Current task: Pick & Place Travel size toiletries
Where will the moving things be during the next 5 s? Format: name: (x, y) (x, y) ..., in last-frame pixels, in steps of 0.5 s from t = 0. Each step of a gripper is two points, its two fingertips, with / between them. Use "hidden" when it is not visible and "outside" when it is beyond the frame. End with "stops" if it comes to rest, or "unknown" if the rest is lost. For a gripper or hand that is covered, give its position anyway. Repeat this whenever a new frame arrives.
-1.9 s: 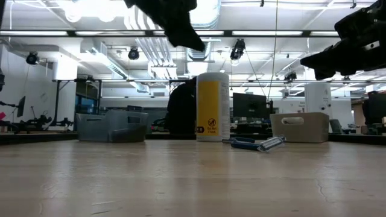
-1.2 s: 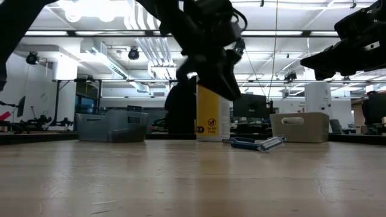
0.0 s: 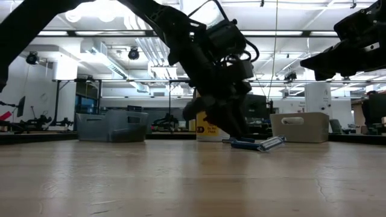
blue disposable razor: (257, 145) (257, 145) (251, 145) (251, 145) (249, 134) (235, 97) (214, 46) (168, 7) hidden hidden hidden
robot's left gripper: (241, 128)/(236, 132) (238, 139)/(233, 143) (229, 145)/(226, 145) (226, 146)/(226, 146) (224, 135)/(225, 135) (226, 96)/(226, 94) (207, 46)/(208, 44) (151, 16)/(149, 13) outside outside outside

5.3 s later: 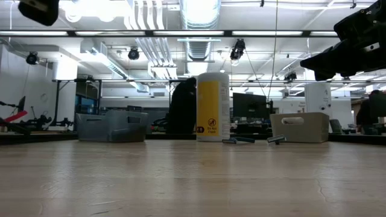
robot's left gripper: outside outside outside outside outside outside outside outside (104, 16)/(88, 11) (191, 15)/(191, 9) (226, 43)/(231, 39)

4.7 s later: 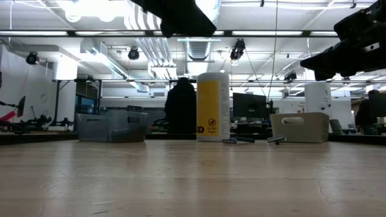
blue disposable razor: (239, 140) (239, 140) (239, 140) (239, 140) (239, 140) (239, 140) (237, 140) (236, 136) (236, 125) (236, 115) (235, 99)
robot's left gripper: (207, 31)/(210, 27) (241, 46)/(247, 42) (238, 70)/(243, 68) (228, 92)/(234, 91) (228, 101)/(238, 98) (227, 121)/(237, 120) (225, 133)/(234, 134) (222, 139)/(230, 139) (226, 138)/(228, 137) (228, 123)/(230, 122) (228, 97)/(230, 96)

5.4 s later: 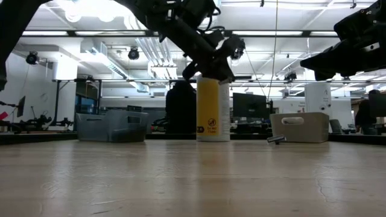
blue disposable razor: (235, 79) (224, 65) (203, 44) (168, 13) hidden hidden hidden hidden hidden hidden hidden
robot's left gripper: (227, 78)/(229, 77) (216, 59)/(218, 58) (194, 48)/(195, 47) (156, 17)/(155, 14) outside outside outside outside outside outside outside

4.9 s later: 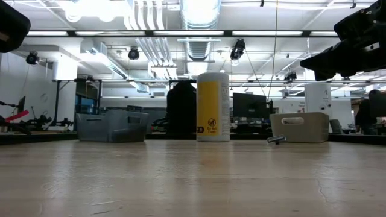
robot's left gripper: outside outside outside outside outside outside (108, 12)/outside (152, 10)/(149, 3) (153, 5)/outside (154, 12)/(157, 6) (155, 16)/(158, 10)
robot's right gripper: (301, 65)/(301, 65) (301, 65)/(301, 65) (301, 65)/(301, 65) (301, 65)/(301, 65) (301, 65)/(301, 65) (301, 65)/(301, 65) (301, 65)/(301, 65) (301, 65)/(301, 65) (301, 65)/(301, 65) (300, 72)/(300, 72) (277, 92)/(277, 92)

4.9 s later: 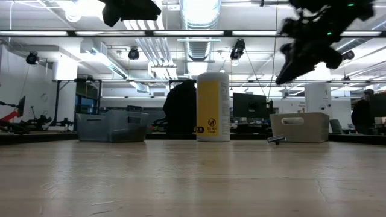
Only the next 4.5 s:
robot's right gripper: (277, 83)/(277, 83) (269, 115)/(269, 115) (271, 124)/(270, 124) (281, 134)/(281, 134) (278, 135)/(278, 135) (279, 138)/(279, 138) (265, 134)/(265, 134) (271, 123)/(271, 123) (287, 140)/(287, 140) (278, 134)/(278, 134)

